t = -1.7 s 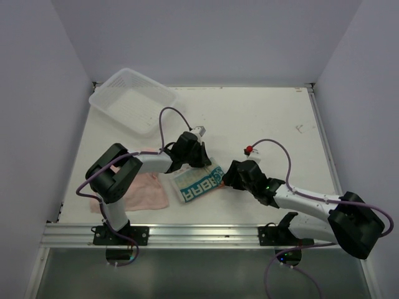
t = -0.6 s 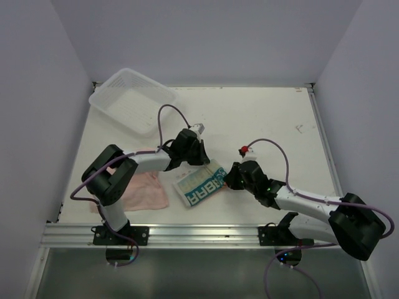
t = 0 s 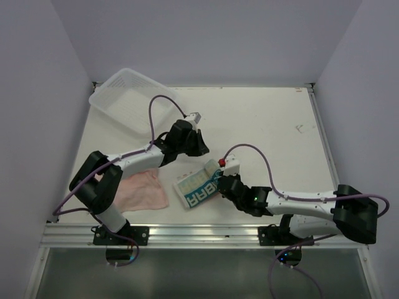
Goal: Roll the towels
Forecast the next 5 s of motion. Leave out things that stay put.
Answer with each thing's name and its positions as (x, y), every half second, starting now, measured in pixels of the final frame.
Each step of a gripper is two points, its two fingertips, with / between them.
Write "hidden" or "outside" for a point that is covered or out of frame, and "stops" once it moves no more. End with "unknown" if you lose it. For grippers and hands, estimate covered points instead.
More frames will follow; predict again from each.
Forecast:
teal and white patterned towel: (199, 184) (196, 186) (192, 189) (191, 191) (190, 192) (190, 192) (190, 192) (189, 193) (187, 193) (190, 191) (195, 188)
robot's left gripper: (208, 150)/(208, 150) (207, 150)/(208, 150) (208, 161)/(208, 161) (203, 174)/(203, 175) (201, 176)/(201, 176) (201, 176)/(201, 176) (201, 176)/(201, 176) (199, 178)/(199, 178) (199, 178)/(199, 178) (203, 157)/(203, 157) (205, 153)/(205, 153)
robot's right gripper: (221, 181)/(223, 181) (212, 187)/(214, 186) (202, 193)/(203, 192) (203, 194)/(204, 193) (201, 195)/(206, 191) (200, 190)/(210, 184) (211, 186)/(223, 183) (201, 189)/(213, 188) (201, 192)/(205, 191) (207, 188)/(210, 187) (206, 183)/(209, 182)

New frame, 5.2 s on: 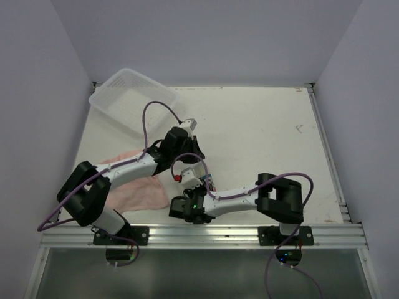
teal and white patterned towel: (196, 186) (198, 187) (199, 189) (200, 189) (201, 190) stops
robot's left gripper: (203, 156)/(204, 156) (204, 165)/(204, 165) (204, 171)/(204, 171) (203, 174)/(203, 174) (205, 173)/(205, 173) (206, 173)/(206, 173) (208, 173)/(208, 173) (203, 175)/(203, 175) (199, 175)/(200, 175) stops
robot's right gripper: (206, 186)/(210, 184) (207, 189)/(209, 187) (207, 190)/(209, 188) (206, 192)/(211, 187) (206, 195)/(214, 187) (206, 199)/(216, 188) (208, 203)/(221, 189) (202, 196)/(219, 185) (200, 194)/(219, 185) (213, 189)/(230, 185) (210, 195)/(222, 192)

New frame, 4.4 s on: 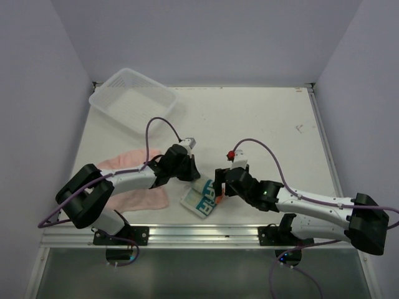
teal and white patterned towel: (202, 195) (202, 193) (203, 191) (204, 189) (201, 190) (195, 193) (195, 195) (195, 196) (194, 196) (193, 197) (190, 197)
robot's left gripper: (199, 175)/(199, 175) (199, 175)/(199, 175) (199, 175)/(199, 175) (201, 149)/(202, 149) (201, 150)/(202, 150) (203, 170)/(203, 170) (198, 187)/(198, 187) stops
robot's right gripper: (213, 185)/(231, 182) (211, 196)/(223, 193) (212, 193)/(215, 192) (216, 189)/(218, 188) (211, 189)/(213, 189) (202, 197)/(204, 196) (203, 197)/(204, 196) (192, 198)/(205, 191) (203, 191)/(218, 186) (198, 194)/(211, 193) (197, 198)/(200, 198)

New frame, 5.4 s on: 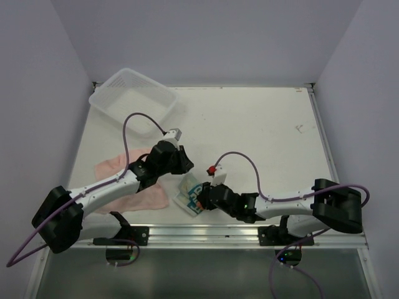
robot's left gripper: (190, 165)/(193, 165) (189, 164)/(192, 164) (195, 178)/(197, 178) (194, 183)/(196, 184) (195, 183)/(196, 184) (194, 184)/(195, 184) (192, 184)/(196, 184) (180, 179)/(196, 179) (173, 176)/(193, 173) (175, 186)/(194, 182) (177, 192)/(194, 187)
robot's right gripper: (198, 197)/(202, 195) (198, 195)/(203, 193) (197, 197)/(201, 195) (194, 200)/(204, 194) (192, 194)/(210, 187) (194, 200)/(210, 196) (191, 200)/(198, 198) (192, 199)/(198, 197) (195, 198)/(201, 195) (187, 197)/(193, 194) (187, 198)/(193, 196)

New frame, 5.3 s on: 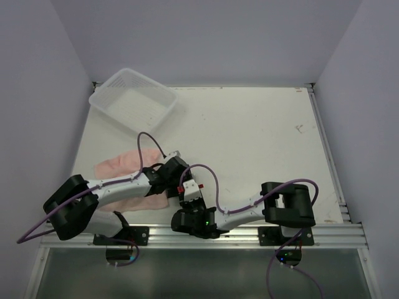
teal and white patterned towel: (188, 191) (192, 191) (192, 187) (177, 159) (149, 104) (138, 102) (143, 116) stops
robot's left gripper: (182, 193)/(196, 189) (193, 192)/(196, 191) (192, 188)/(196, 187) (178, 163)/(182, 162) (143, 94)/(147, 93) (135, 103)/(138, 102) (140, 118)/(144, 117) (135, 122)/(150, 116) (133, 114)/(150, 108) (114, 95)/(135, 87) (109, 125)/(131, 117)
robot's right gripper: (187, 198)/(194, 195) (187, 198)/(199, 194) (191, 197)/(208, 192) (207, 199)/(225, 195) (216, 195)/(235, 191) (221, 192)/(240, 189) (222, 191)/(241, 189) (219, 192)/(238, 189) (219, 191)/(238, 189) (212, 190)/(226, 186) (175, 193)/(185, 190)

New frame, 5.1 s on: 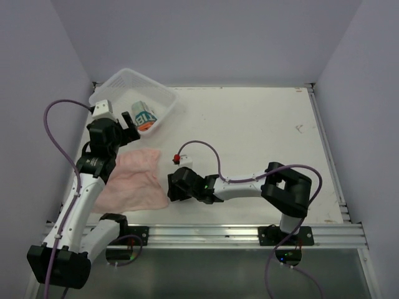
pink towel: (131, 182) (131, 182) (151, 182) (195, 176) (211, 161) stops
robot's left gripper: (113, 133)/(135, 126) (110, 130)/(133, 123) (110, 130)/(133, 123) (117, 129)/(140, 124) (130, 131)/(152, 129) (139, 133)/(160, 133) (139, 150)/(158, 146) (138, 177)/(150, 171) (134, 176)/(144, 170) (134, 172)/(142, 169) (135, 173)/(142, 169)
robot's right gripper: (168, 195)/(178, 192) (159, 204)/(161, 204) (199, 169)/(199, 169) (261, 155)/(261, 155) (263, 112)/(264, 112) (267, 115)/(278, 119) (261, 139)/(268, 142) (259, 134)/(263, 137) (258, 135)/(262, 138) (259, 136)/(262, 138) (262, 136)/(265, 138)

